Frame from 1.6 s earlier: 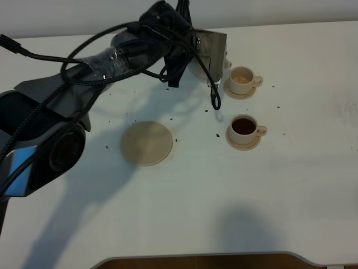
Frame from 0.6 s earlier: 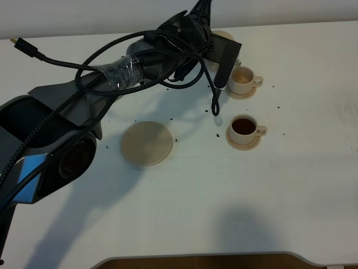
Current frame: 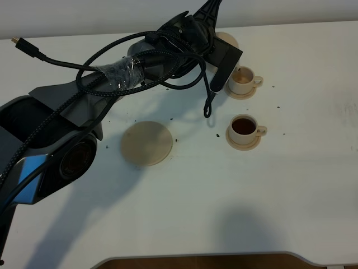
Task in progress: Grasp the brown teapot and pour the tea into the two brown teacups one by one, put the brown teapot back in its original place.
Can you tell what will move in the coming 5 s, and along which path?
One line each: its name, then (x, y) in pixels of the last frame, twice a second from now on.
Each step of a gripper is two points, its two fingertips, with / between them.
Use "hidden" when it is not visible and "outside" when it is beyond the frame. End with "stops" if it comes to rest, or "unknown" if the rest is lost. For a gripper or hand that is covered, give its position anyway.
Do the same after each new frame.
brown teapot: (220, 52) (223, 48) (226, 45) (229, 42) (231, 40) (232, 39) (232, 38) (234, 38) (235, 37) (237, 36) (240, 35)
black robot gripper: (202, 45)/(199, 40) (207, 40)/(203, 35) (211, 35)/(207, 31) (216, 30)/(211, 26) (219, 28)/(214, 24) (222, 25)/(217, 21) (223, 24)/(217, 20) (226, 22)/(220, 19) (226, 21)/(221, 18) (230, 19)/(224, 16) (234, 17)/(228, 15)

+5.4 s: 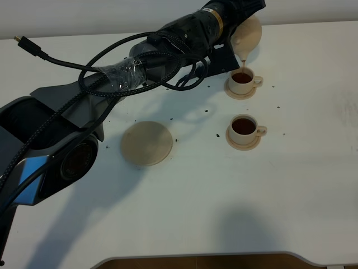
brown teapot: (242, 34) (244, 34) (242, 34) (236, 43) (217, 46) (198, 59) (199, 93) (199, 76) (162, 106) (139, 128) (141, 135)
black robot gripper: (237, 16)/(230, 14) (240, 15)/(234, 13) (238, 16)/(232, 14) (226, 28)/(221, 24) (199, 44)/(195, 38) (179, 71)/(175, 65) (181, 107)/(176, 102) (181, 94)/(176, 89) (150, 126)/(144, 122) (131, 149)/(124, 146) (133, 155)/(126, 152)

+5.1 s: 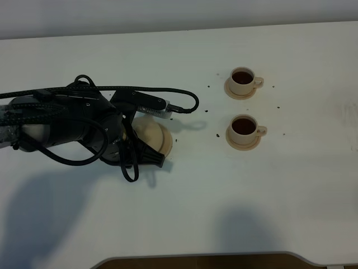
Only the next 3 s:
black robot gripper: (133, 156)/(126, 153) (134, 157)/(123, 153) (113, 177)/(98, 172) (47, 238)/(30, 232) (17, 268)/(2, 260) outside outside

